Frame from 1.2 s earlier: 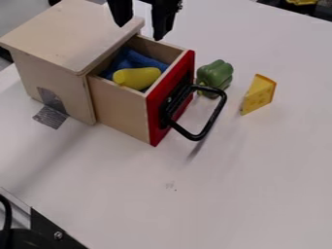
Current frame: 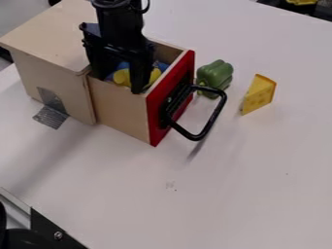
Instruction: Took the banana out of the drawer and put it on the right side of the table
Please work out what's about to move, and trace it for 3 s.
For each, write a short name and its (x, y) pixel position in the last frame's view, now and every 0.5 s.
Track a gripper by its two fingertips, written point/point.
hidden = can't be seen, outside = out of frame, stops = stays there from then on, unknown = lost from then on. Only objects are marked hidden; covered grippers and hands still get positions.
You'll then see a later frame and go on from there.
yellow toy banana: (137, 78) (134, 74) (160, 63) (230, 43) (259, 91) (271, 148) (259, 161)
black robot gripper: (102, 78)/(136, 93) (103, 78)/(132, 89) (129, 68)/(154, 79) (194, 45)/(216, 59) (227, 90)/(249, 107) (246, 142)/(269, 161) (241, 149)/(270, 171)

